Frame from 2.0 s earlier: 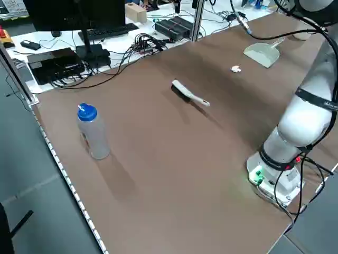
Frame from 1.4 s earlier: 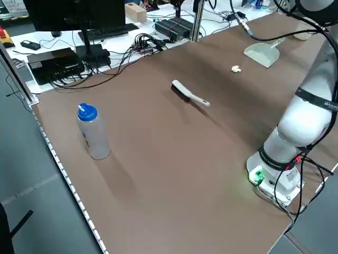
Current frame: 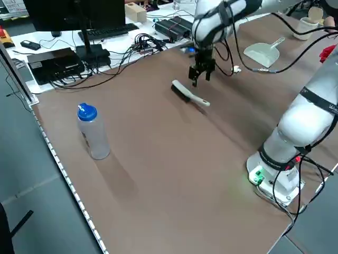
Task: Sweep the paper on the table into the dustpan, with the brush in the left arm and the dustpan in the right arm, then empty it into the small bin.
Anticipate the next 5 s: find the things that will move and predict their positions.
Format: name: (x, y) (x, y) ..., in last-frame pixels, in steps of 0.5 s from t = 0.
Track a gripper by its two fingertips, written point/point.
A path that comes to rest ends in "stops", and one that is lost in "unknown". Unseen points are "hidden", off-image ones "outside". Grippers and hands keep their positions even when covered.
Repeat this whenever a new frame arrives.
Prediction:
white brush with black bristles: (189, 93) (189, 93) (189, 93) (188, 90) (187, 85) (191, 74) (202, 62) (222, 65) (231, 69) (239, 71) (240, 71)
pale green dustpan: (264, 53) (264, 53) (264, 53) (264, 53) (264, 53) (264, 53) (264, 53) (264, 54) (264, 55) (263, 56) (258, 59)
left gripper: (194, 86)/(208, 80) (195, 94)/(206, 89) (196, 103)/(205, 98) (196, 101)/(203, 97) (196, 96)/(201, 92) (200, 85)/(205, 81) (211, 72)/(215, 68) (231, 73)/(235, 69) (241, 76)/(245, 72) (248, 79)/(253, 74) (249, 79)/(254, 74)
right gripper: outside outside (274, 34)/(286, 37) (274, 36)/(285, 39) (274, 39)/(285, 42) (274, 41)/(283, 44) (275, 42)/(281, 44) (275, 42)/(280, 45) (275, 43)/(280, 45) (274, 44)/(279, 47) (270, 47)/(275, 49)

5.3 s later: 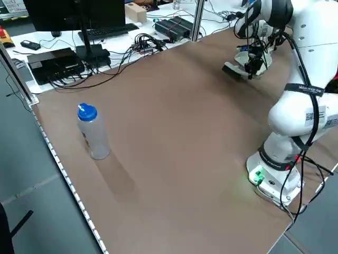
white brush with black bristles: (241, 71) (244, 71) (249, 68) (253, 65) (257, 62) (255, 59) (227, 55) (198, 51) (189, 59) (185, 70) (181, 81)
pale green dustpan: (255, 61) (251, 63) (251, 63) (252, 63) (253, 63) (253, 60) (255, 53) (257, 45) hidden hidden hidden
left gripper: (250, 79)/(254, 75) (254, 79)/(258, 74) (258, 77)/(263, 72) (263, 74)/(267, 69) (266, 71)/(271, 67) (265, 69)/(269, 64) (238, 64)/(242, 59) (211, 60)/(215, 55) (201, 68)/(205, 63) (194, 79)/(199, 75) (188, 90)/(193, 86)
right gripper: (267, 48)/(272, 51) (264, 50)/(268, 53) (263, 51)/(268, 53) (264, 51)/(269, 53) (265, 50)/(269, 53) (265, 48)/(270, 50) (268, 42)/(273, 44) (271, 36)/(276, 38) outside outside outside

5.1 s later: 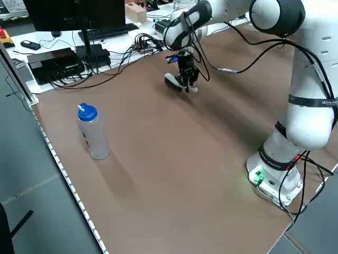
left gripper: (187, 93)/(192, 88) (188, 94)/(193, 90) (188, 95)/(195, 92) (188, 92)/(196, 89) (182, 73)/(192, 70) (176, 54)/(189, 50) (172, 39)/(187, 34) (171, 28)/(187, 24) (171, 17)/(187, 13) (170, 11)/(186, 7) (169, 12)/(186, 9)

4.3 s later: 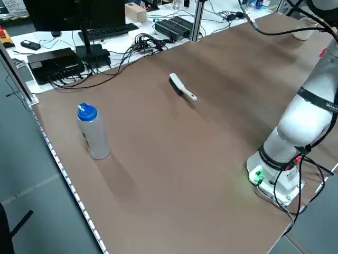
pale green dustpan: hidden hidden hidden hidden hidden hidden hidden hidden (292, 5) (289, 13) (286, 23)
left gripper: (170, 11)/(187, 7) (169, 11)/(186, 8) (172, 13)/(189, 9) (177, 14)/(194, 9) (181, 15)/(198, 10) (180, 15)/(197, 10) (179, 16)/(196, 11) (177, 16)/(194, 11) (177, 16)/(194, 12) (175, 17)/(192, 12) (173, 17)/(190, 13)

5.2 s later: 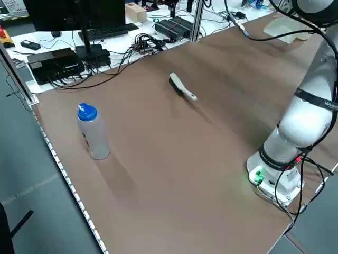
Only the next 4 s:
pale green dustpan: (285, 28) (281, 35) (277, 43) (274, 48) stops
left gripper: (173, 17)/(190, 13) (174, 16)/(191, 12) (175, 15)/(192, 11) (176, 14)/(194, 10) stops
right gripper: (297, 16)/(302, 19) (292, 23)/(297, 26) (287, 30)/(293, 33) (284, 32)/(292, 35) (284, 27)/(293, 29) (284, 21)/(295, 24) (286, 18)/(298, 20) (288, 15)/(299, 17) (288, 15)/(299, 17)

